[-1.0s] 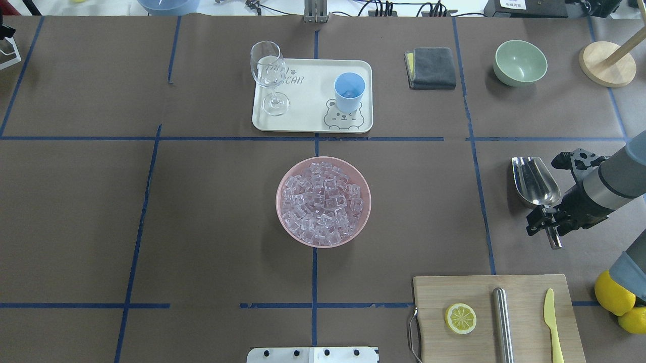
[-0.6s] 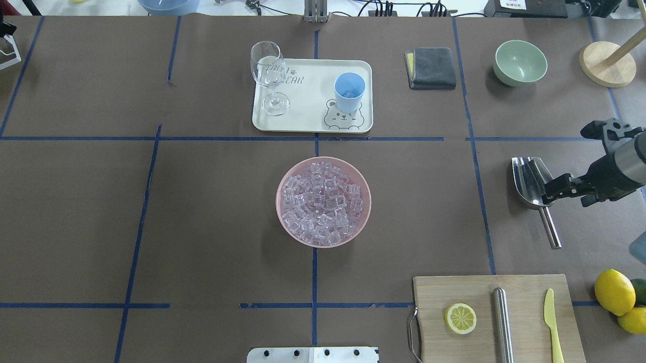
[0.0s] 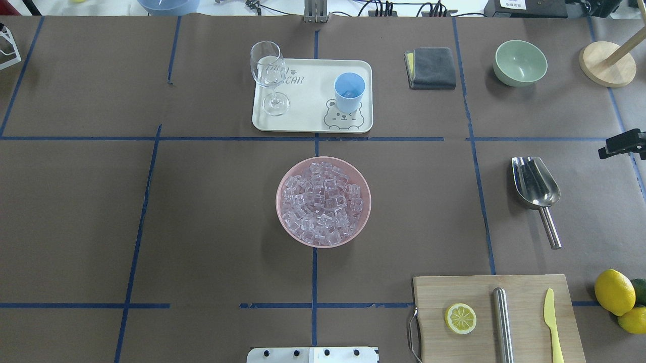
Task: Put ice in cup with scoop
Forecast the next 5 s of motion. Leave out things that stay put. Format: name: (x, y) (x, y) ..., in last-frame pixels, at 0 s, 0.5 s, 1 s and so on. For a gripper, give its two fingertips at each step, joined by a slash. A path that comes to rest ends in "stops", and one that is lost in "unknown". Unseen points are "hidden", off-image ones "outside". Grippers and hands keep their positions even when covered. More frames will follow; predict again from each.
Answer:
robot's left gripper: outside/(0, 29) outside outside outside outside outside outside outside outside outside outside
robot's right gripper: (599, 156)/(637, 157) (610, 151)/outside (629, 141)/outside outside outside outside outside outside stops

